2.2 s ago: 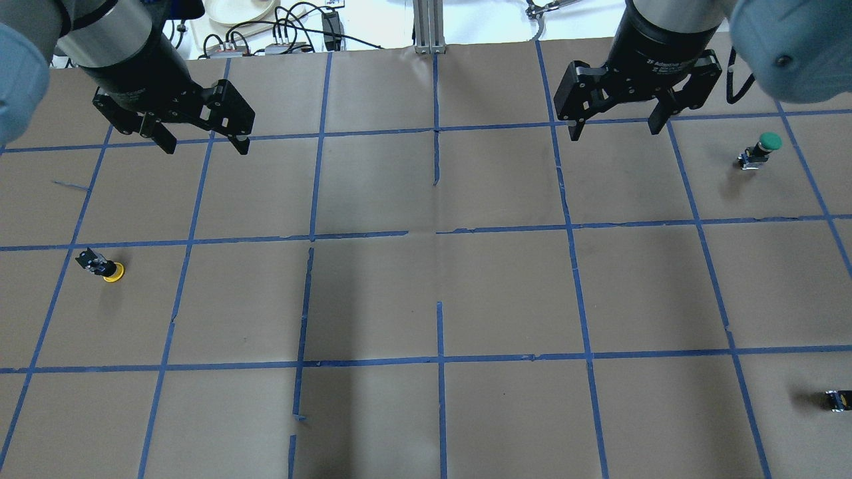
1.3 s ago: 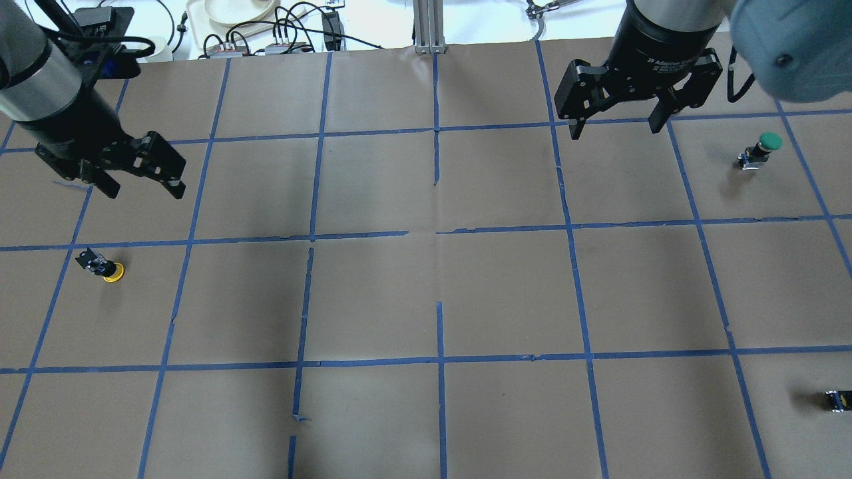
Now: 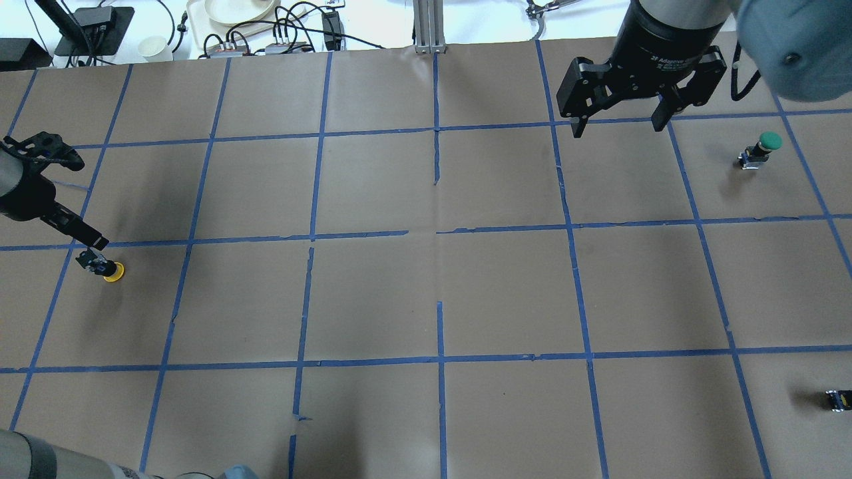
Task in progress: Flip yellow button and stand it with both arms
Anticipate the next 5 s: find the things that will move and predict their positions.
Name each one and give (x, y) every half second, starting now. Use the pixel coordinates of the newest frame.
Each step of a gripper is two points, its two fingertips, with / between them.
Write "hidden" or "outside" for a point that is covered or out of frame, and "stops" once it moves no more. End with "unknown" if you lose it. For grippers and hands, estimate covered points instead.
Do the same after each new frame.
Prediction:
yellow push button: (101, 266) (101, 266) (101, 266) (105, 257) (151, 219) (220, 185) (294, 151) (368, 107) (416, 124) (425, 104) (426, 97)
robot's left gripper: (68, 222)/(102, 243) (71, 242)/(101, 263) (80, 250)/(104, 267) (90, 248)/(104, 257) (128, 213)/(144, 219) (200, 190)/(217, 190) (282, 155)/(293, 143) (361, 116)/(368, 93) (409, 137)/(415, 113) (416, 114)/(418, 84) (417, 111)/(418, 81)
robot's right gripper: (581, 130)/(656, 124) (581, 130)/(656, 124) (584, 129)/(658, 124) (584, 129)/(659, 124) (584, 129)/(658, 123) (596, 114)/(672, 111) (582, 114)/(649, 140) (496, 65)/(539, 134) (469, 23)/(495, 116) (471, 48)/(494, 140) (472, 41)/(494, 138)

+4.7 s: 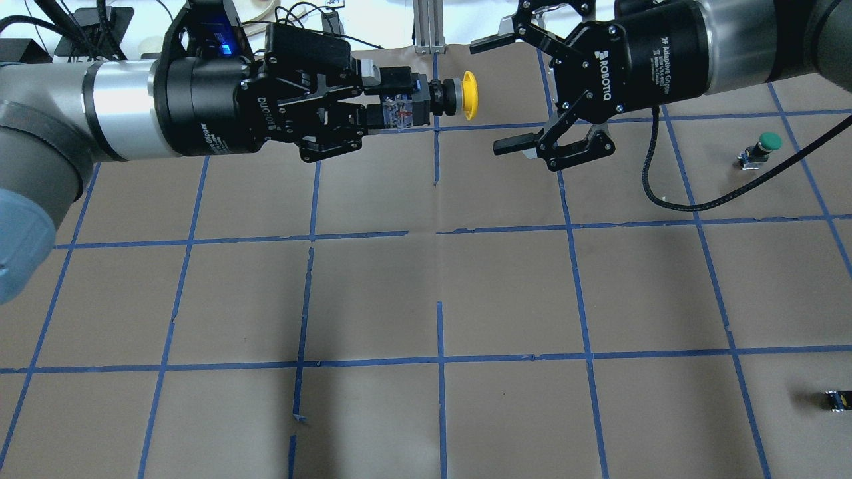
yellow push button: (426, 98) (426, 95) (426, 94) (426, 94) (426, 92) (446, 125) (523, 220) (685, 253) (763, 263) (787, 263) (798, 260)
robot's left gripper: (416, 112)/(418, 81) (416, 109)/(418, 79) (416, 108)/(418, 77) (416, 108)/(417, 77) (406, 122)/(408, 60) (396, 146)/(405, 80) (364, 184)/(393, 142) (293, 199)/(338, 178) (195, 169)/(254, 166) (165, 159)/(230, 163) (165, 153)/(230, 157)
robot's right gripper: (472, 51)/(494, 144) (468, 34)/(489, 133) (455, 49)/(475, 134) (448, 73)/(460, 118) (449, 69)/(460, 114) (469, 109)/(486, 146) (588, 235)/(613, 239) (718, 241)/(741, 233) (776, 249)/(790, 234) (803, 253)/(806, 231) (827, 253)/(817, 230)

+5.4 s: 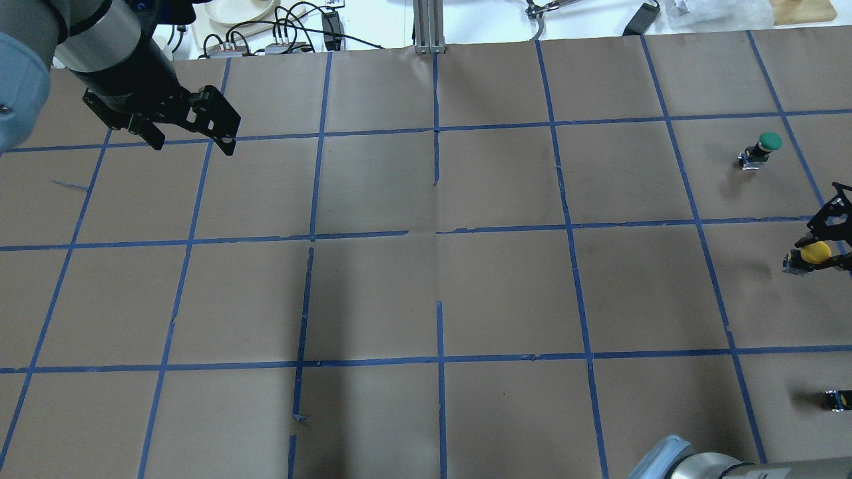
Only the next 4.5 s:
robot's right gripper: (821, 260)/(804, 241) (819, 265)/(803, 248) (824, 265)/(804, 244) outside/(818, 196) (837, 174)/(796, 125) (733, 136)/(706, 85) (618, 141)/(621, 89) (578, 164)/(606, 114) (569, 155)/(633, 127) (560, 134)/(633, 125)

